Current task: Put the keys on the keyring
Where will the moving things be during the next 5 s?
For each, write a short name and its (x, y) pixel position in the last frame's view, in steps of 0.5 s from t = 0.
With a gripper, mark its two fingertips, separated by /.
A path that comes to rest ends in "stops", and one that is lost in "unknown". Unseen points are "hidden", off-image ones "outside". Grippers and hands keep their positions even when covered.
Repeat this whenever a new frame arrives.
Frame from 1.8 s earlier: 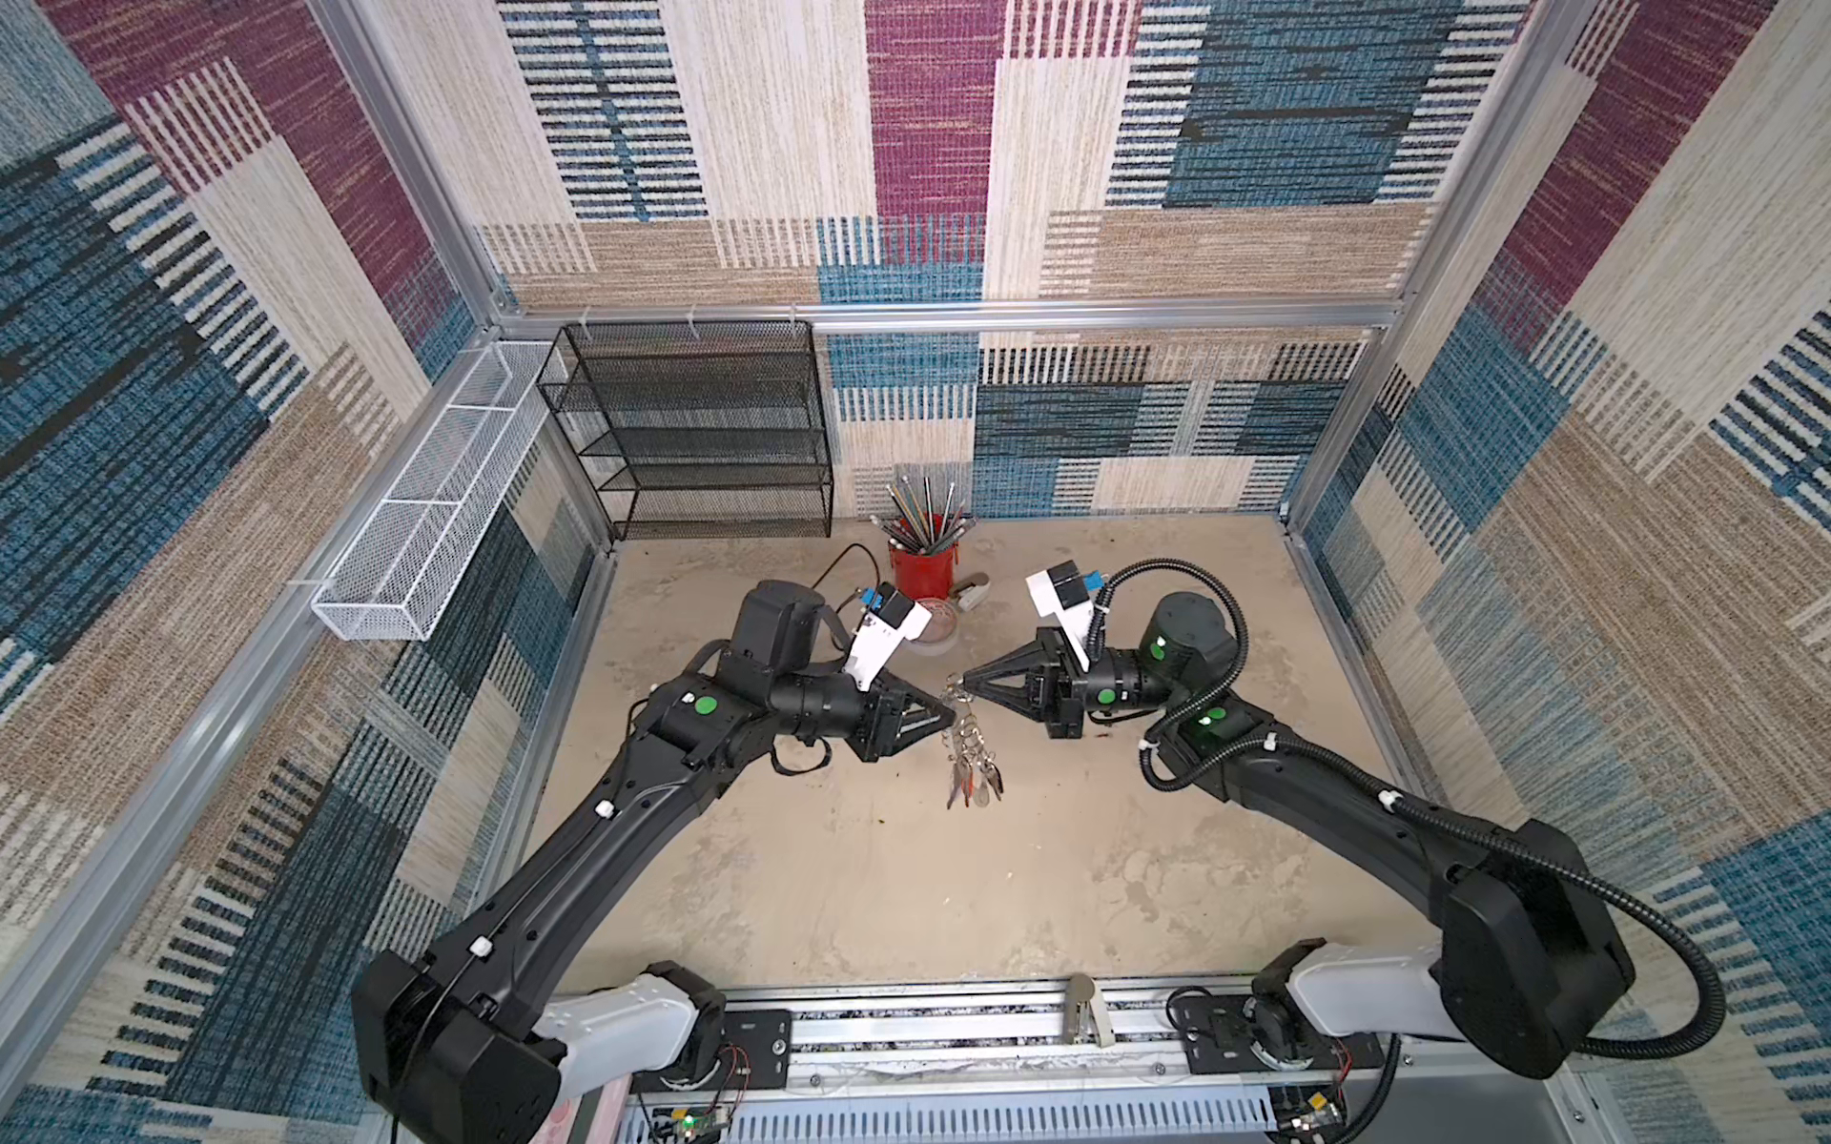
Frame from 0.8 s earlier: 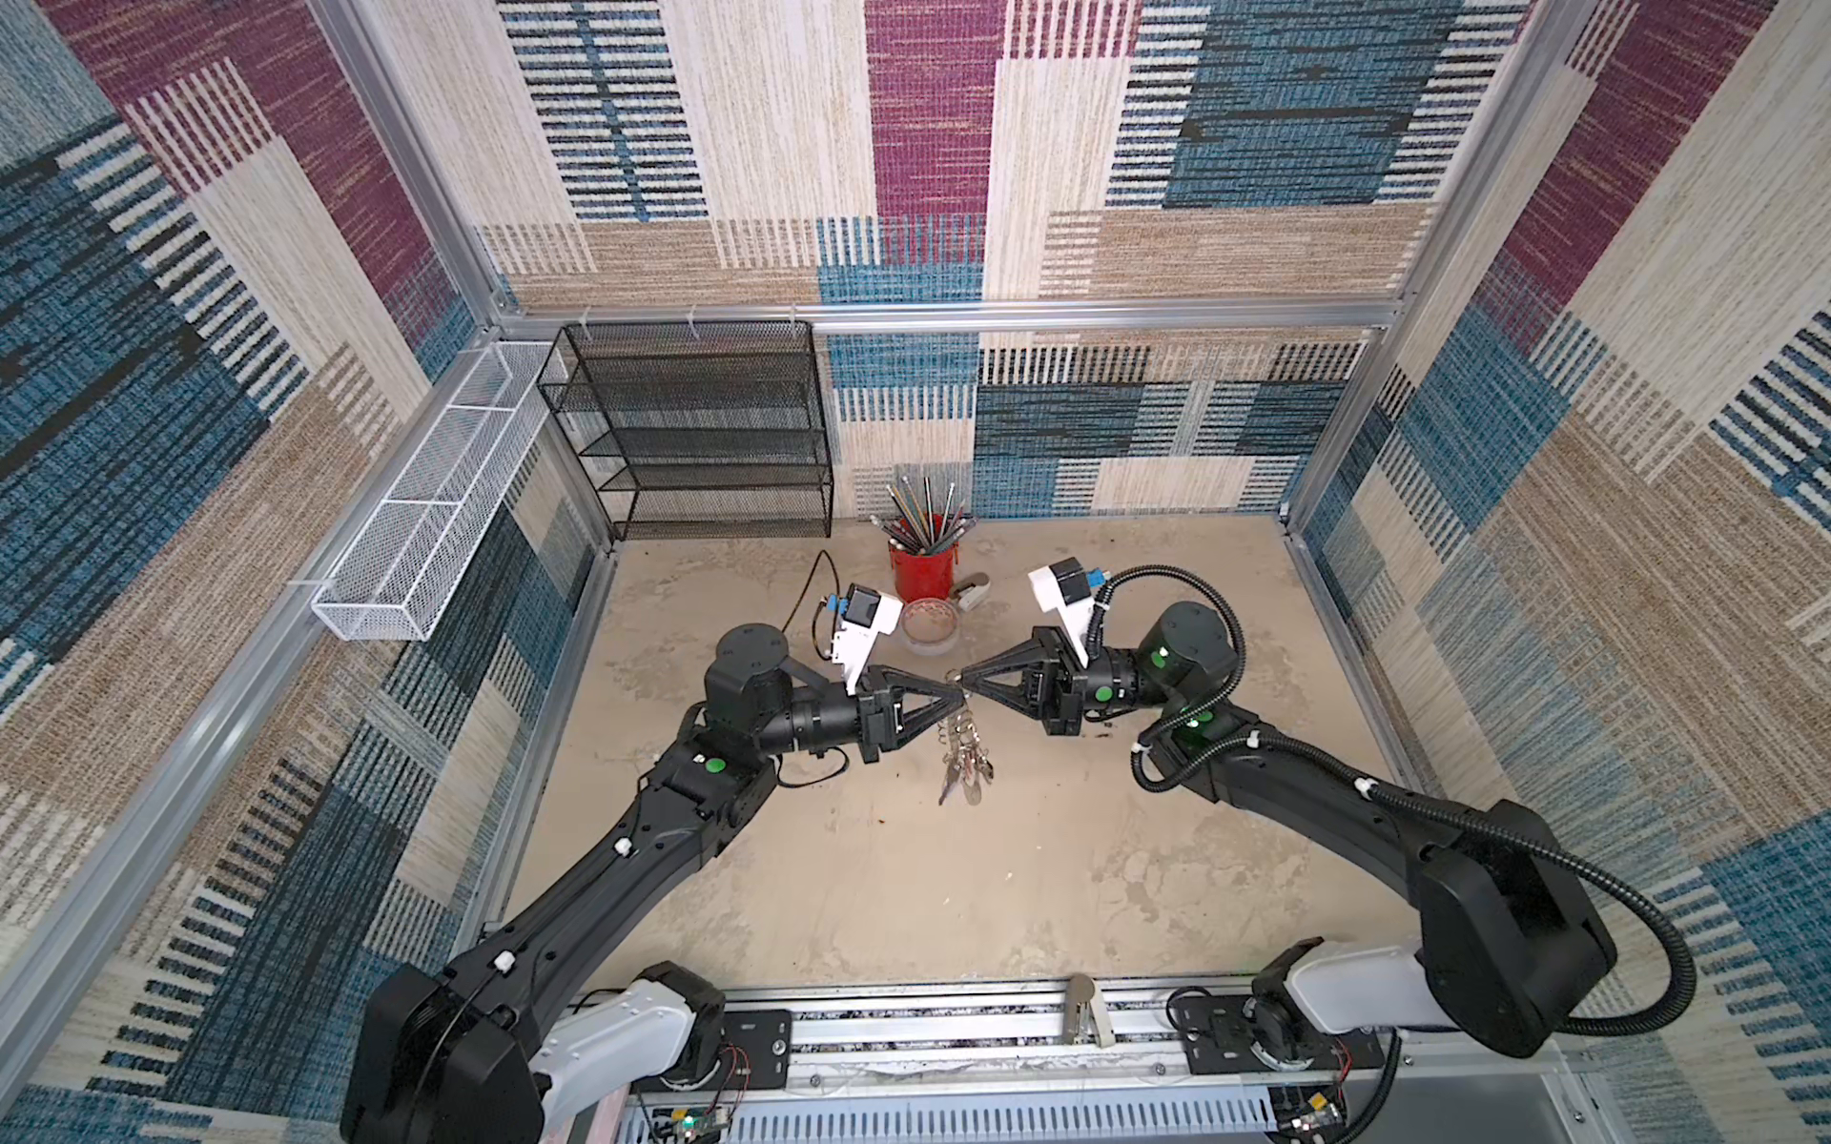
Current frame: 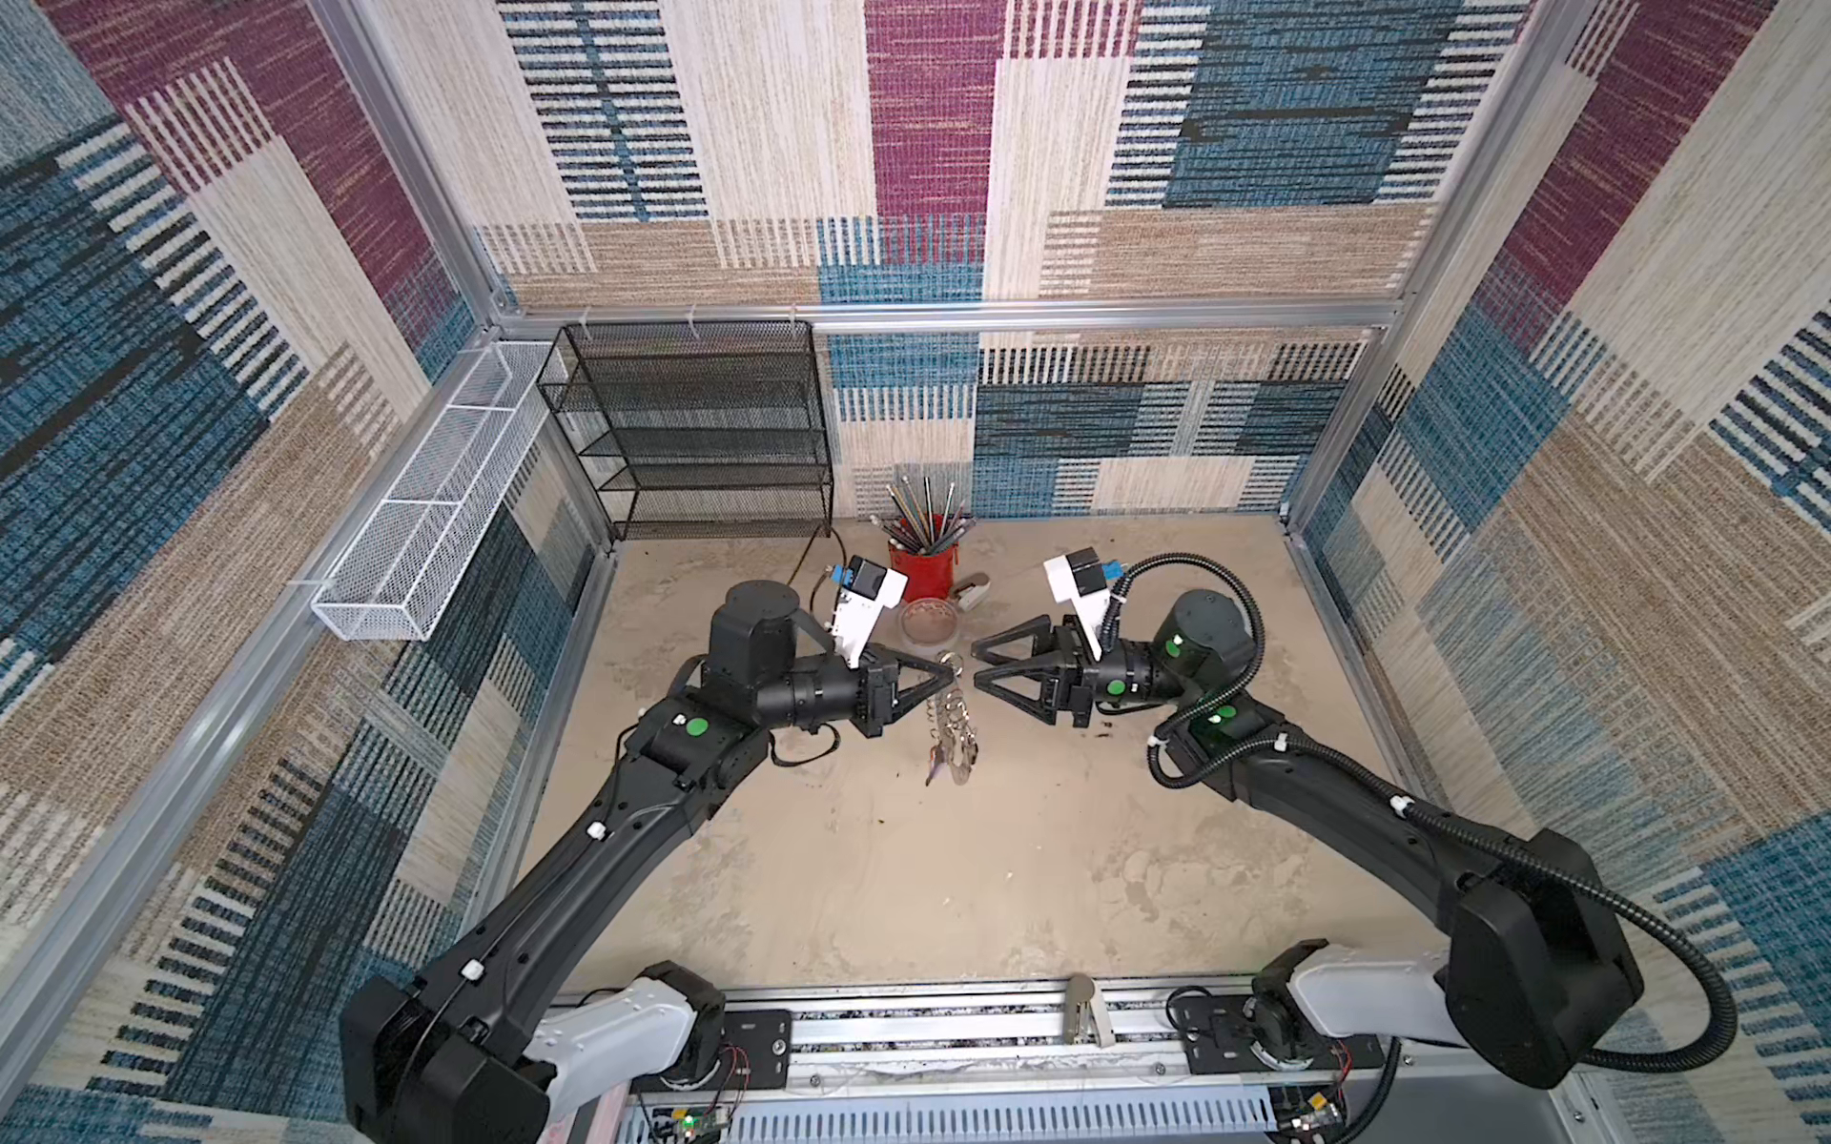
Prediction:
large metal keyring with keys: (950, 724) (950, 701) (950, 686) (947, 729) (944, 726) (950, 730) (955, 733) (964, 736) (971, 746) stops
left gripper: (953, 669)/(953, 675) (946, 664)/(946, 670) (938, 658)/(938, 666) (935, 661)/(935, 666) (935, 658)/(935, 664) (939, 664)/(938, 671) (942, 671)/(940, 679) (950, 682)/(947, 689) (962, 694)/(959, 700) stops
right gripper: (973, 649)/(976, 678) (965, 657)/(961, 684) (961, 666)/(950, 689) (950, 678)/(950, 686) (947, 678)/(947, 684) (967, 667)/(962, 680) (987, 656)/(978, 677) (992, 658)/(984, 684) (977, 674)/(977, 696) (971, 680)/(971, 695) (968, 692)/(968, 700)

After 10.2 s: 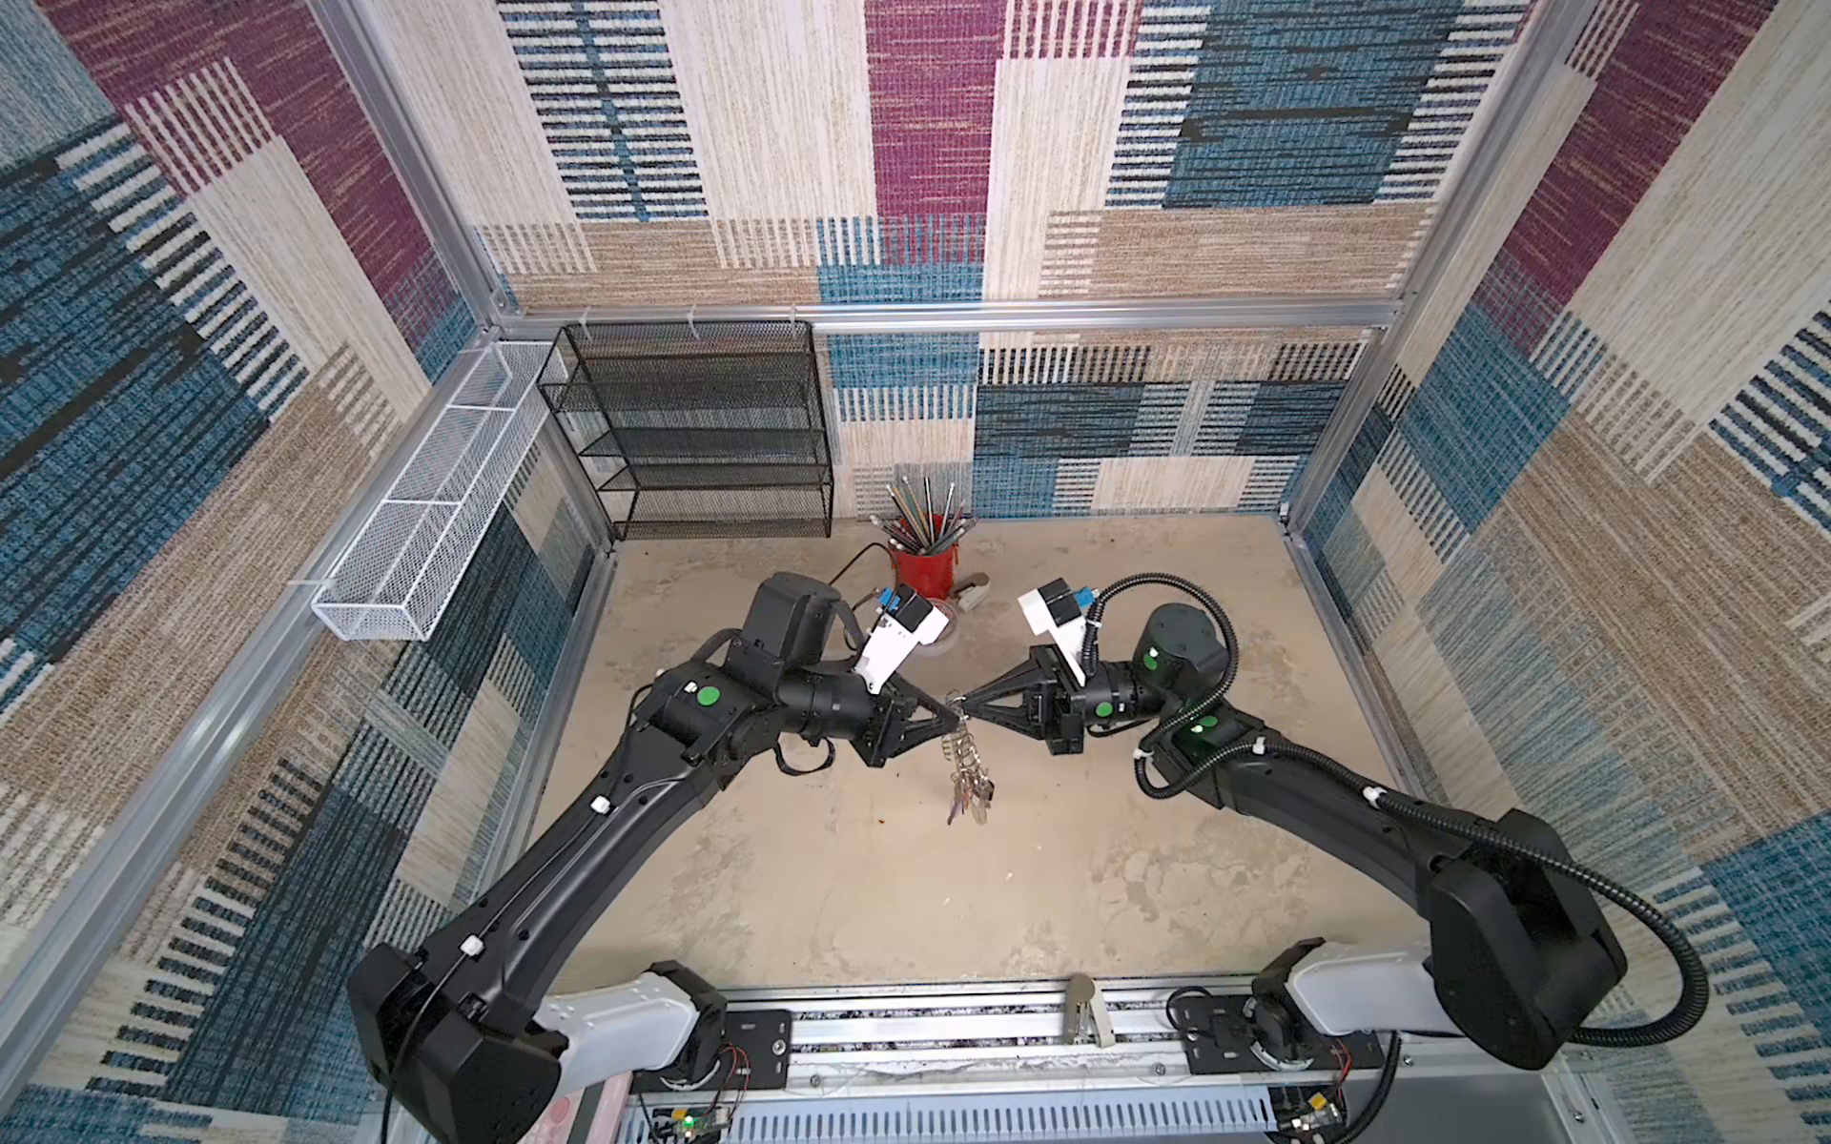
large metal keyring with keys: (970, 764) (976, 761) (976, 763) (980, 761) (984, 758) (981, 761) (971, 759) (956, 754) (944, 749) (933, 738) (927, 732)
left gripper: (958, 718)/(958, 724) (964, 721)/(964, 726) (964, 718)/(964, 724) (964, 721)/(964, 727) (964, 724)/(964, 730) (961, 726)/(961, 732) (957, 725)/(957, 731) (945, 723)/(945, 728) (931, 717)/(931, 722) (918, 705)/(918, 711) (910, 698)/(910, 704)
right gripper: (961, 701)/(961, 706) (961, 698)/(961, 706) (959, 701)/(959, 706) (957, 701)/(957, 706) (955, 701)/(955, 706) (953, 701)/(953, 706) (957, 683)/(957, 699) (974, 651)/(986, 663) (1000, 639)/(1029, 630) (1020, 642)/(1042, 658) (1039, 644)/(1055, 676)

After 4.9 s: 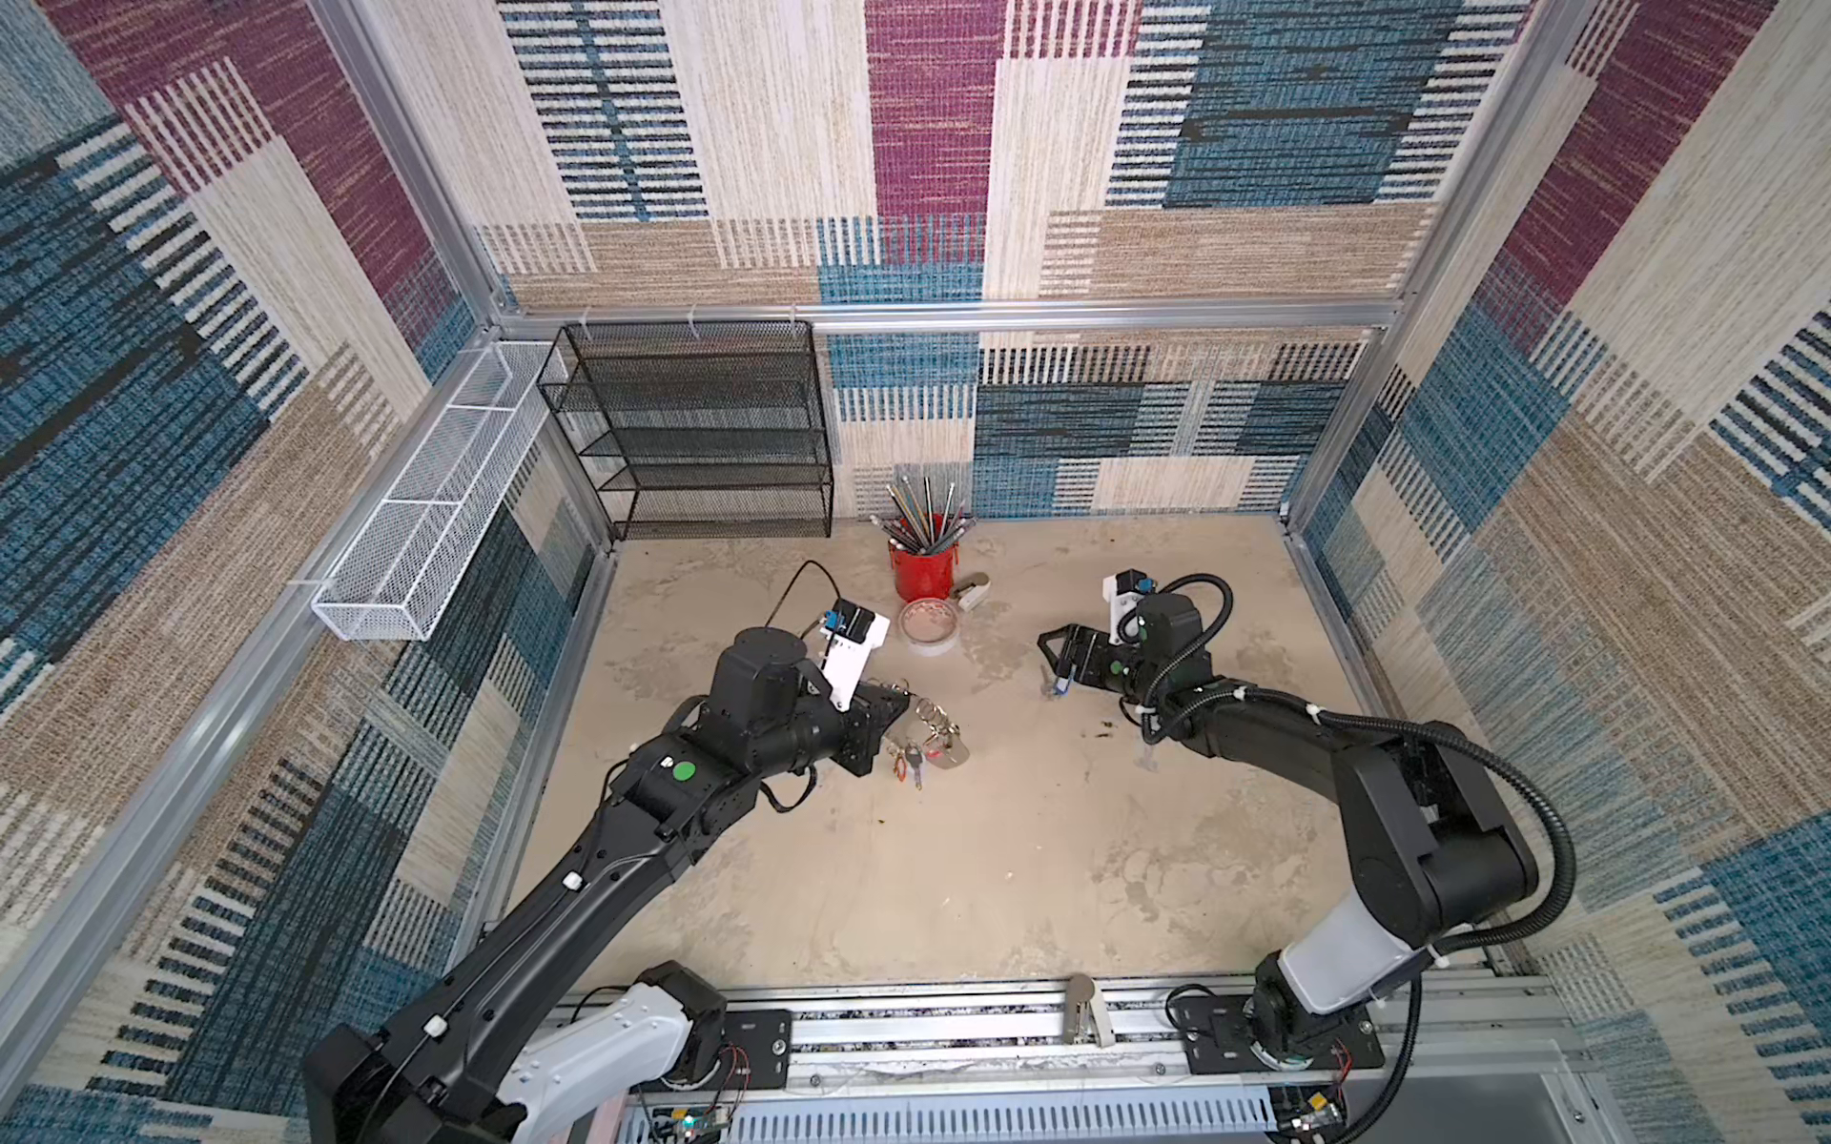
right gripper: (1039, 641)/(1056, 675) (1040, 663)/(1053, 686) (1041, 685)/(1051, 697) (1042, 689)/(1050, 698) (1044, 689)/(1050, 698) (1045, 689)/(1051, 699) (1047, 689)/(1055, 703) (1055, 679)/(1061, 689) (1058, 688)/(1066, 704) (1068, 707)/(1079, 729) (1064, 718)/(1076, 735)

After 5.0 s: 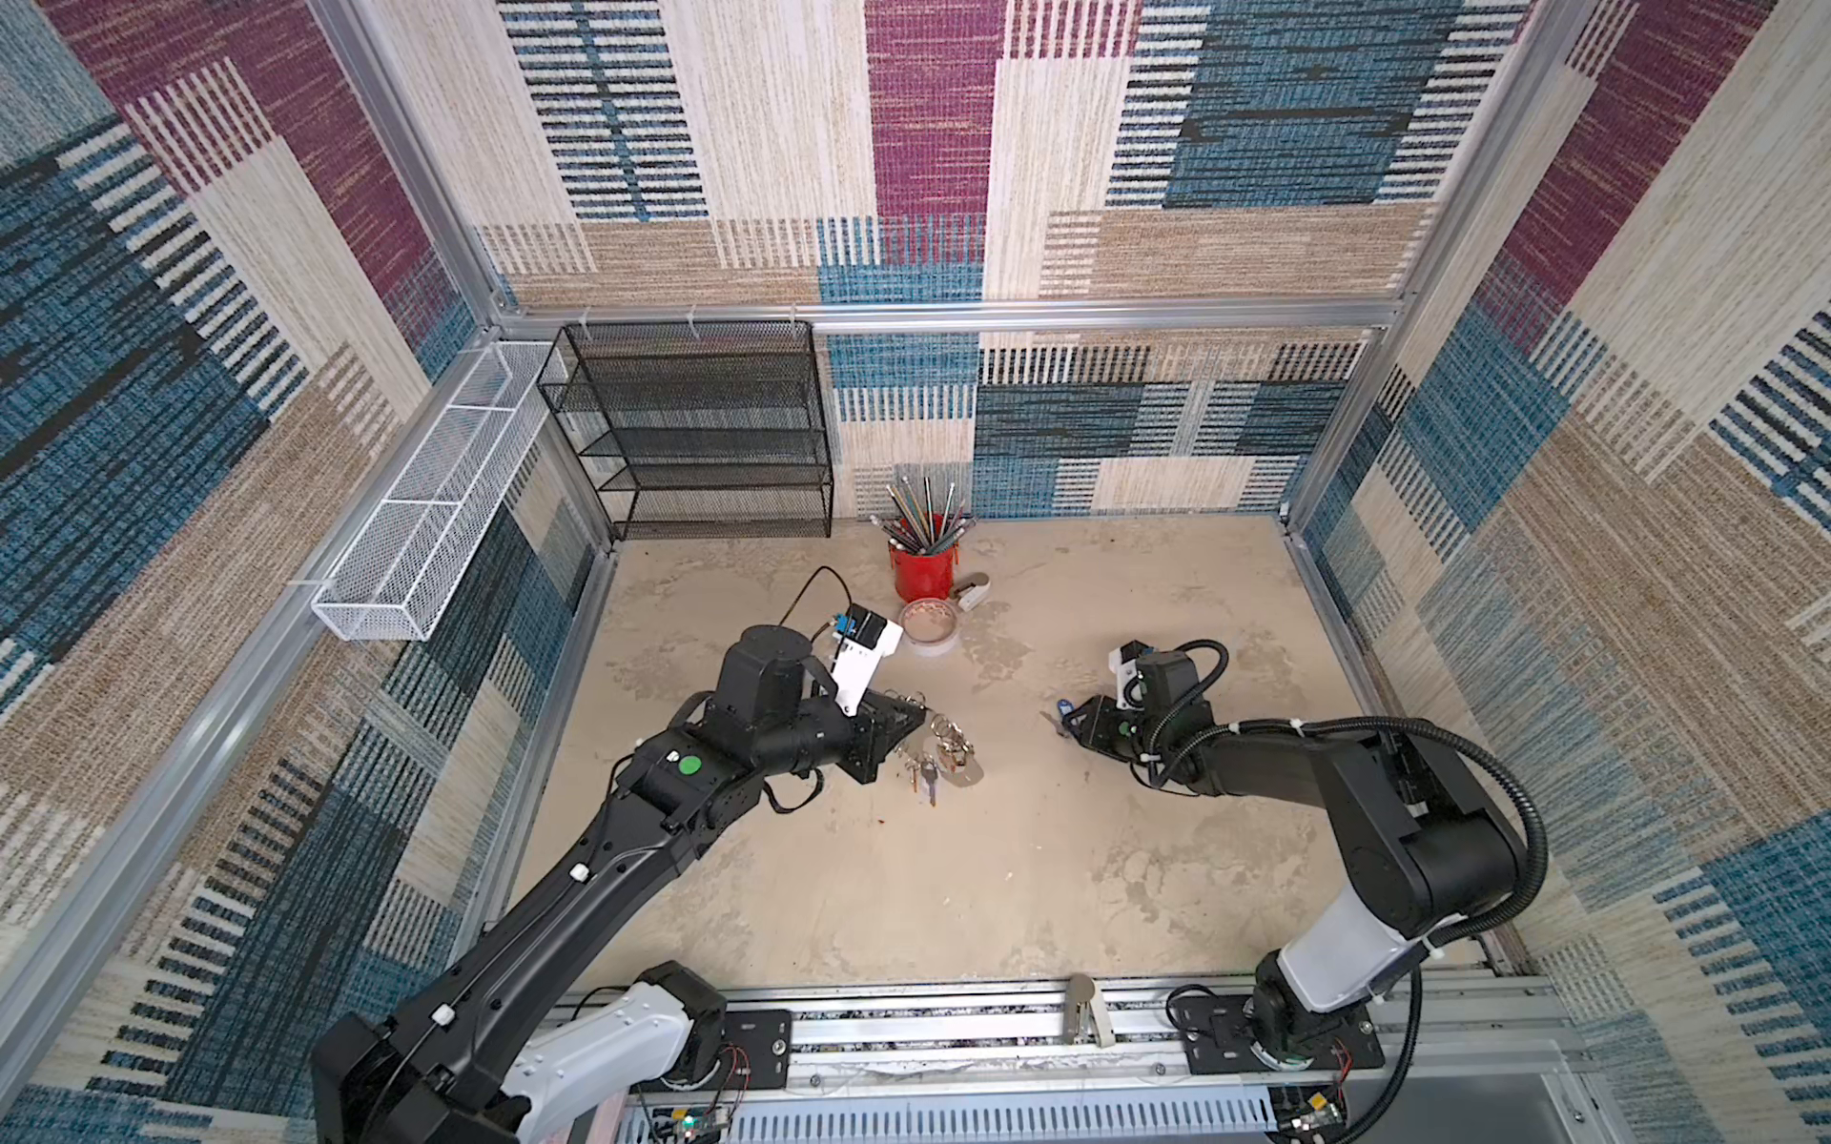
large metal keyring with keys: (944, 746) (944, 746) (944, 746) (944, 746) (944, 746) (944, 746) (945, 744) (947, 736) (968, 742) (977, 748) (980, 753)
key with blue tag: (1061, 715) (1059, 718) (1059, 718) (1058, 717) (1056, 715) (1055, 713) (1051, 703) (1048, 687) (1015, 697) (989, 710) (980, 716)
left gripper: (927, 712)/(927, 718) (927, 712)/(927, 718) (926, 712)/(926, 717) (924, 709)/(924, 715) (924, 709)/(924, 715) (924, 709)/(924, 715) (925, 707)/(925, 713) (927, 702)/(927, 707) (950, 703)/(950, 709) (962, 708)/(962, 714) (964, 715)/(964, 721)
right gripper: (1064, 718)/(1076, 735) (1059, 730)/(1068, 740) (1065, 733)/(1071, 741) (1066, 734)/(1072, 742) (1061, 729)/(1066, 737) (1056, 723)/(1062, 732) (1054, 704)/(1058, 711) (1055, 668)/(1056, 674) (1024, 672)/(1024, 678) (995, 686)/(995, 692) (977, 691)/(977, 697)

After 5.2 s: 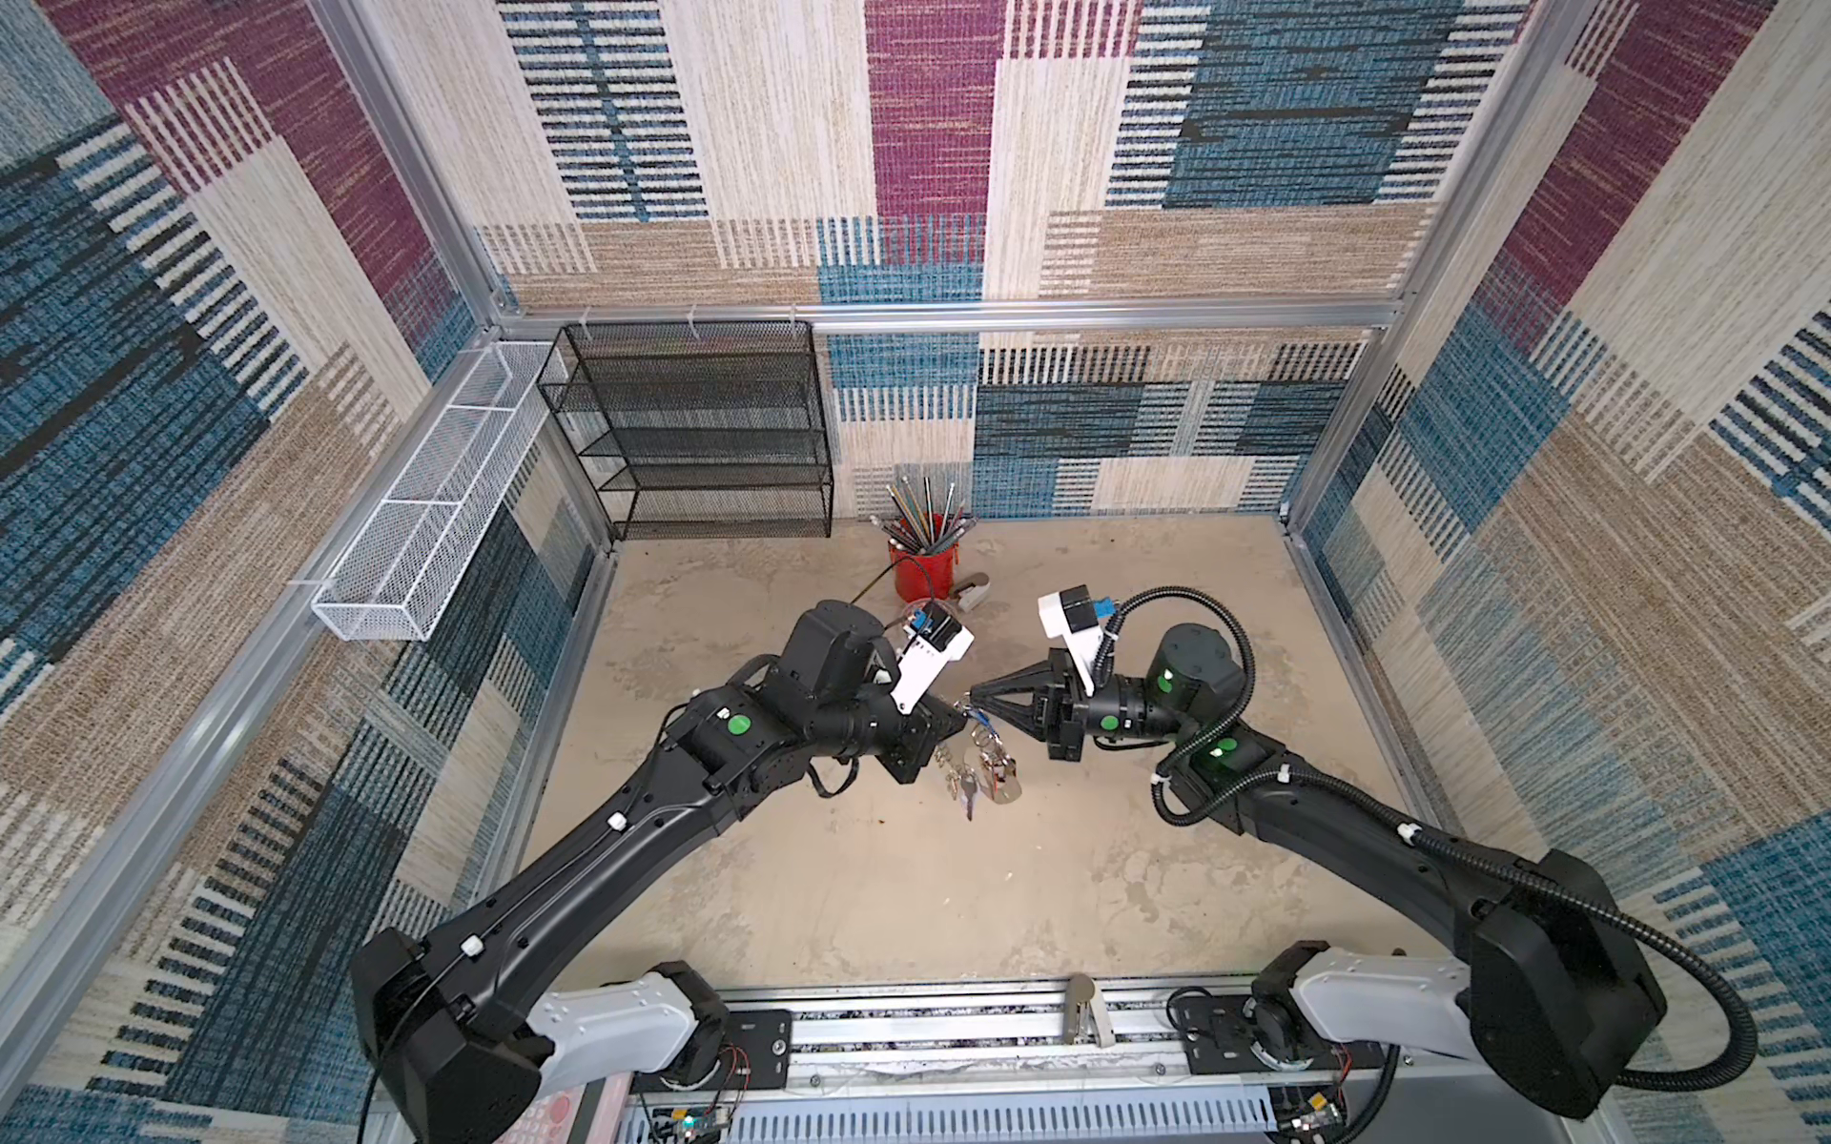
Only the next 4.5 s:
large metal keyring with keys: (981, 755) (979, 755) (980, 752) (980, 749) (978, 749) (976, 746) (976, 748) (979, 746) (956, 756) (940, 777)
key with blue tag: (978, 718) (978, 716) (980, 714) (980, 711) (977, 710) (975, 711) (980, 702) (998, 749) (1016, 784) (1019, 784)
left gripper: (964, 718)/(964, 724) (962, 720)/(962, 726) (964, 716)/(964, 722) (966, 713)/(966, 719) (963, 714)/(963, 720) (960, 711)/(960, 717) (964, 708)/(964, 713) (962, 710)/(962, 716) (942, 723)/(942, 729) (924, 738)/(924, 744)
right gripper: (970, 692)/(970, 698) (966, 686)/(966, 692) (963, 682)/(963, 688) (963, 680)/(963, 685) (966, 678)/(966, 684) (964, 677)/(964, 683) (978, 672)/(980, 679) (988, 662)/(990, 671) (1001, 664)/(1023, 658) (1004, 730)/(1026, 749)

